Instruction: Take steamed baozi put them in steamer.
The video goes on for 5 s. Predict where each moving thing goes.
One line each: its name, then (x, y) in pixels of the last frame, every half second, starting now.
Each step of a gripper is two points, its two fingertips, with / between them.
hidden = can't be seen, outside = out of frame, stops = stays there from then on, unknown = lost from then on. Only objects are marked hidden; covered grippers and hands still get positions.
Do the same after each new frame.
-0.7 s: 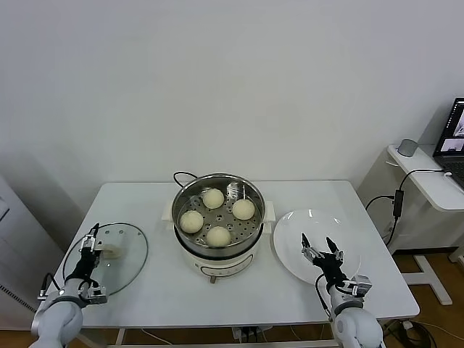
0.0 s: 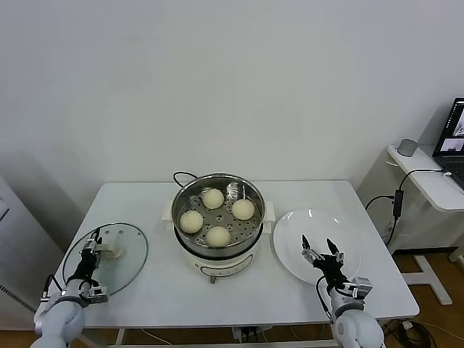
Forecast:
glass lid with white handle: (106, 259) (107, 247) (109, 235) (110, 223) (162, 204) (201, 203) (217, 205) (218, 208) stops
robot's left gripper: (98, 230)/(101, 240) (94, 238)/(94, 239) (81, 226)/(81, 228) (91, 202)/(93, 204) (148, 179)/(149, 181) (199, 174)/(199, 176) (206, 177)/(206, 179) (208, 180)/(208, 182) (209, 182)/(209, 184) (211, 183)/(211, 186) (213, 180)/(215, 195)
robot's right gripper: (329, 241)/(306, 236) (329, 241)/(306, 237) (332, 240)/(309, 236) (336, 239)/(313, 235) (339, 241)/(315, 237) (340, 243)/(316, 238) (338, 244)/(315, 239) stops

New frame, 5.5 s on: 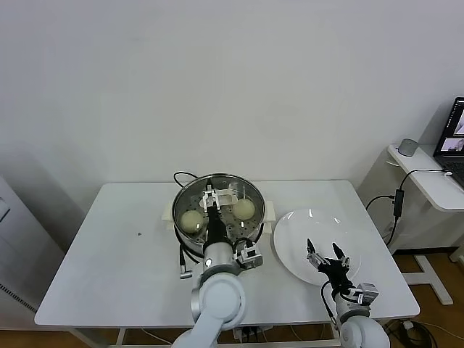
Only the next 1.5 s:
robot's left gripper: (208, 181)/(215, 203) (168, 180)/(186, 200) (114, 219)/(145, 228) (120, 236)/(153, 241)

